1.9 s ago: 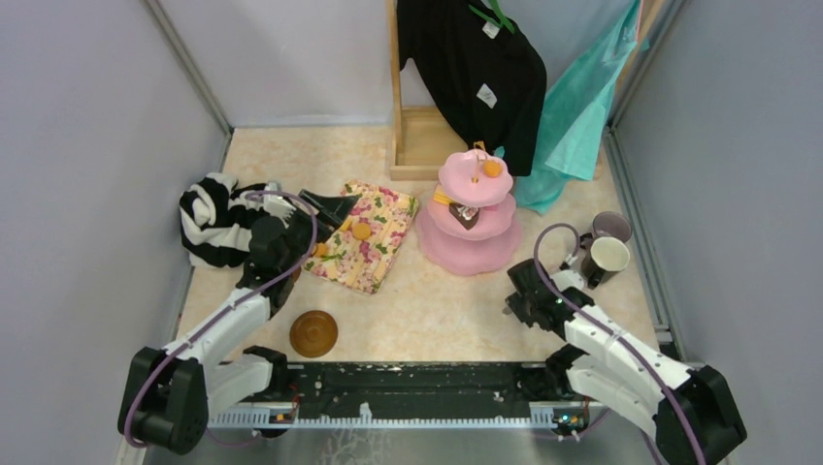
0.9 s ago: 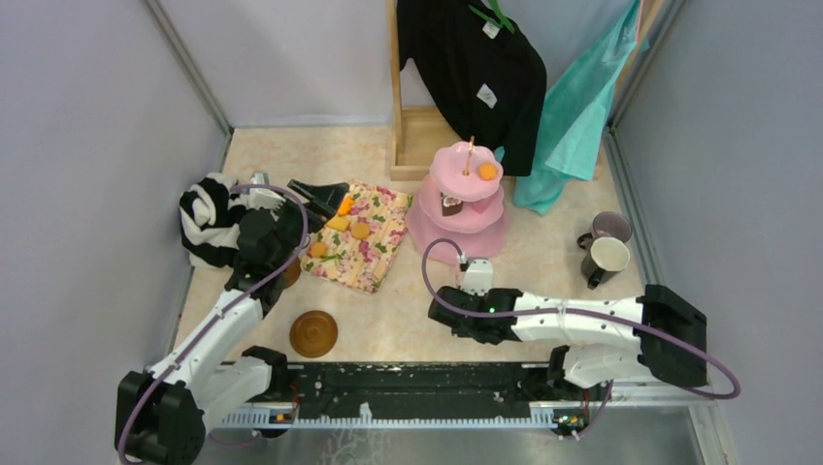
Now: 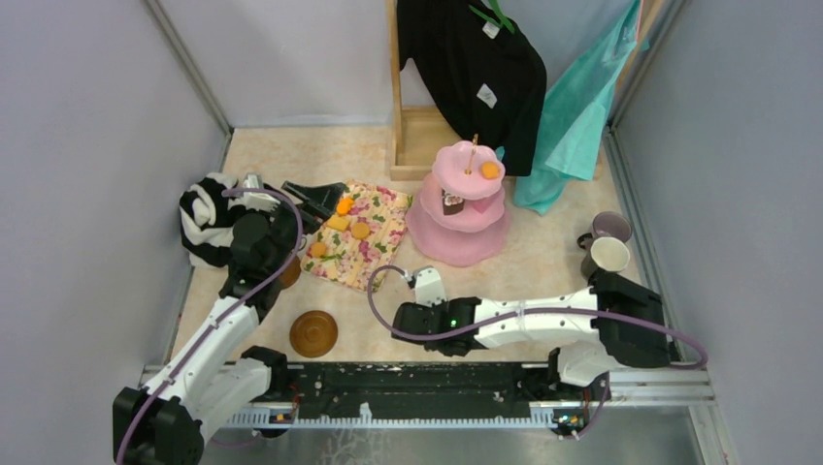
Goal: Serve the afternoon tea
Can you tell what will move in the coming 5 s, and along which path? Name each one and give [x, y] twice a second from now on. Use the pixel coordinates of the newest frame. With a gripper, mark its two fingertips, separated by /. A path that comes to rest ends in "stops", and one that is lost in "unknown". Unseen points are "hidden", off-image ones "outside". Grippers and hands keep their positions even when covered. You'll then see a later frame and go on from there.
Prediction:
robot's left gripper: [327, 198]/[342, 184] [325, 198]/[340, 183] [327, 192]/[343, 177] [325, 189]/[343, 174] [348, 219]/[367, 207] [369, 249]/[390, 240] [373, 254]/[394, 245] [352, 233]/[381, 225] [347, 221]/[376, 210] [341, 230]/[370, 216] [338, 232]/[366, 218]
robot's right gripper: [432, 330]/[433, 330] [427, 319]/[427, 318] [433, 316]/[443, 306] [429, 294]/[447, 282] [431, 295]/[445, 286] [432, 288]/[443, 282] [428, 292]/[450, 279] [422, 263]/[447, 251] [428, 283]/[450, 272] [421, 300]/[447, 284] [421, 304]/[444, 289]

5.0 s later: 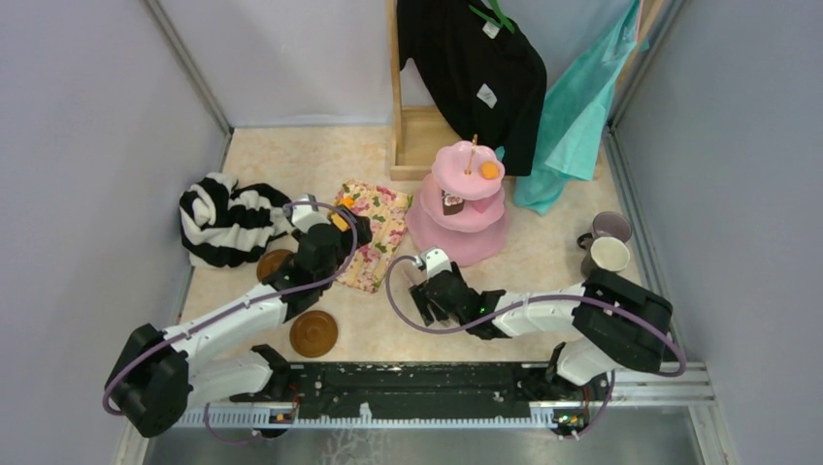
robot's left gripper: [337, 233]/[366, 218] [362, 247]/[389, 237] [386, 273]/[412, 268] [396, 273]/[420, 268] [394, 281]/[416, 276] [395, 282]/[413, 278] [403, 282]/[408, 280] [400, 279]/[404, 278] [396, 278]/[399, 276] [385, 284]/[388, 282] [378, 290]/[382, 288]
robot's right gripper: [421, 304]/[444, 289] [418, 300]/[444, 283] [429, 292]/[444, 283] [432, 286]/[443, 280] [428, 289]/[437, 284] [430, 287]/[433, 286] stops

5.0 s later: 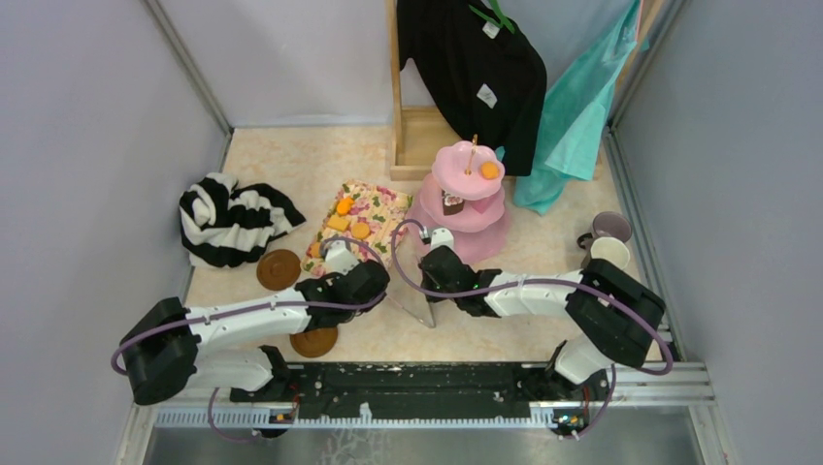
robot's left gripper: [378, 291]/[381, 289] [380, 287]/[385, 285] [372, 289]/[397, 280] [366, 288]/[396, 276] [355, 291]/[385, 276] [335, 279]/[365, 260] [322, 267]/[352, 245] [314, 260]/[343, 237] [312, 258]/[341, 235] [310, 255]/[337, 231] [309, 253]/[336, 230]
robot's right gripper: [426, 284]/[427, 283] [425, 285]/[427, 284] [428, 284]/[429, 283] [423, 288]/[429, 285] [416, 287]/[430, 280] [414, 280]/[433, 270] [414, 302]/[435, 287] [417, 310]/[438, 294] [417, 305]/[435, 292] [410, 303]/[425, 293] [422, 305]/[432, 299]

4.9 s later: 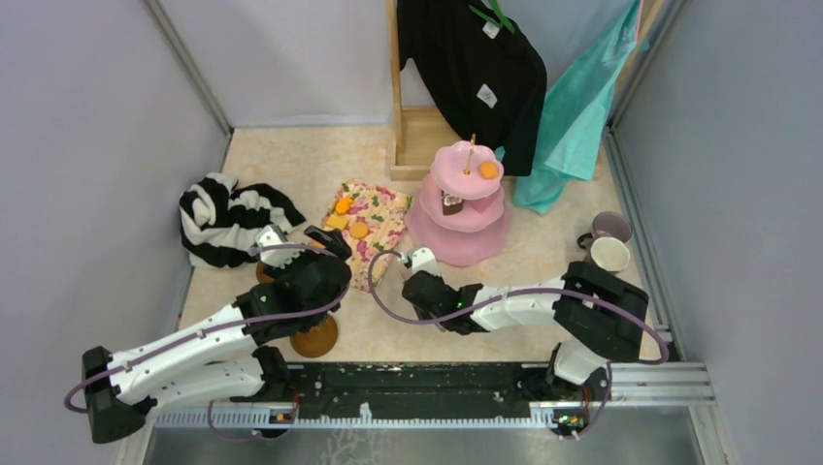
metal serving tongs: [422, 295] [426, 297] [405, 277] [386, 262] [379, 253] [377, 251] [377, 248] [383, 248] [384, 246] [383, 242] [381, 239]
robot's left gripper: [309, 253]/[336, 230] [308, 252]/[336, 229] [295, 257]/[319, 230] stops
robot's right gripper: [419, 303]/[429, 297] [430, 307]/[438, 302] [405, 284]/[413, 279] [385, 269]/[395, 263] [378, 264]/[391, 257] [373, 262]/[390, 253] [374, 261]/[391, 252] [380, 262]/[396, 253] [386, 261]/[398, 254] [384, 256]/[396, 250] [380, 252]/[392, 245]

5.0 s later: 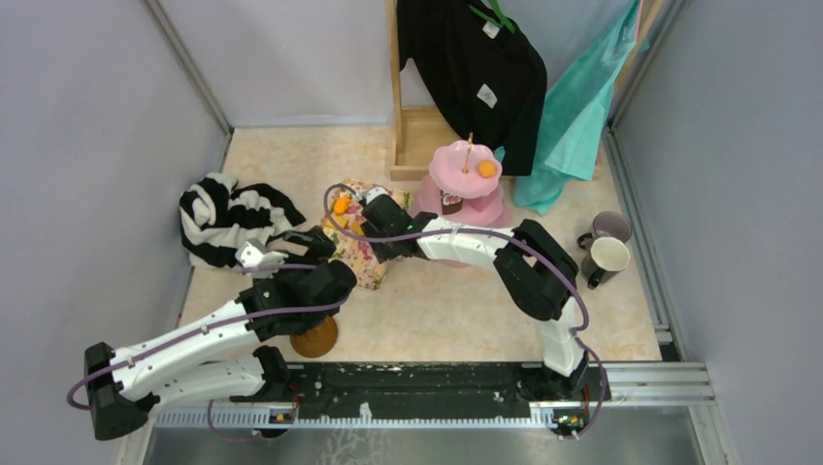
metal serving tongs: [381, 239] [378, 240] [379, 240] [380, 240] [384, 239] [389, 236] [409, 241] [427, 246] [442, 248] [440, 243] [437, 239]
round orange biscuit: [363, 227] [360, 227] [361, 227] [362, 226] [364, 223] [365, 217] [386, 221] [406, 224] [423, 224] [425, 219] [426, 216]
robot's right gripper: [380, 252]/[392, 245] [379, 255]/[391, 248] [380, 255]/[390, 249] [381, 256]/[390, 250] [384, 255]/[394, 249] [385, 248]/[395, 243] [406, 252]/[416, 247] [427, 267]/[437, 262] [438, 260]/[448, 256] [441, 258]/[451, 256] [433, 249]/[444, 248]

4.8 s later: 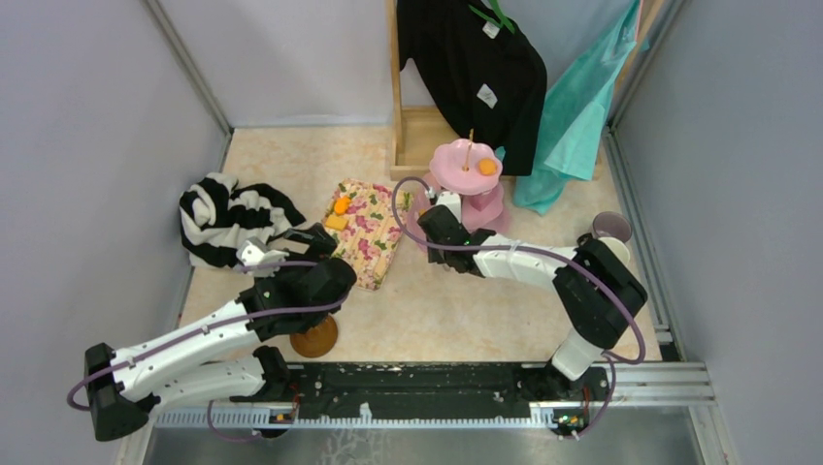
metal serving tongs: [438, 239] [435, 239] [435, 239] [436, 239] [441, 242] [446, 245] [450, 248] [453, 252] [440, 250] [408, 248] [377, 251]
robot's left gripper: [296, 252]/[316, 224] [294, 254]/[314, 225] [294, 254]/[314, 226] [294, 253]/[315, 225] [297, 253]/[317, 225] [298, 253]/[318, 225] [298, 253]/[319, 225] [298, 253]/[319, 225] [294, 255]/[313, 227] [281, 253]/[299, 223] [276, 252]/[294, 222]
robot's right gripper: [434, 249]/[445, 247] [432, 250]/[442, 249] [429, 250]/[443, 248] [431, 250]/[444, 249] [435, 252]/[448, 251] [439, 254]/[452, 253] [443, 258]/[456, 257] [445, 262]/[455, 261] [431, 264]/[441, 261] [390, 265]/[399, 260] [364, 277]/[375, 270]

